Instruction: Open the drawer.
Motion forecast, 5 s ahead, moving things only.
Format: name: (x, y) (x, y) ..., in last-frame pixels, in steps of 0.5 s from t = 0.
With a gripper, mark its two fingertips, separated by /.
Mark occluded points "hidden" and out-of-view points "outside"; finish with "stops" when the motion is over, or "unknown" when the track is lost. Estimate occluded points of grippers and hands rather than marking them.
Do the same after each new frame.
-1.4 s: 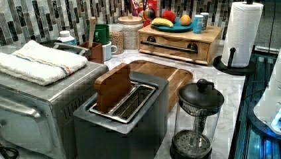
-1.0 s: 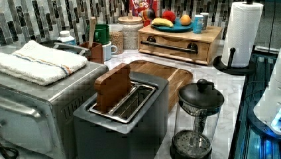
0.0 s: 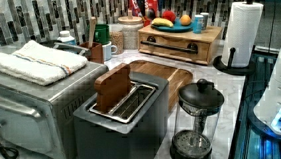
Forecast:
black robot gripper: (144, 16)/(160, 11) (149, 20)/(161, 15) (155, 26)/(164, 19) (162, 30)/(171, 23) (160, 36)/(168, 28) (159, 44)/(166, 35) (164, 50)/(170, 41) (167, 57)/(174, 47) (166, 59)/(175, 50) (165, 60)/(176, 51) (161, 61)/(172, 54)

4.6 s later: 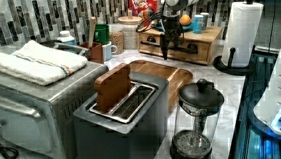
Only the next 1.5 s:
wooden drawer with black handle: (177, 43) (175, 45) (169, 51) (163, 56)
black robot gripper: (165, 60)/(176, 51) (160, 62)/(171, 54) (148, 70)/(161, 61) (140, 76)/(153, 67)

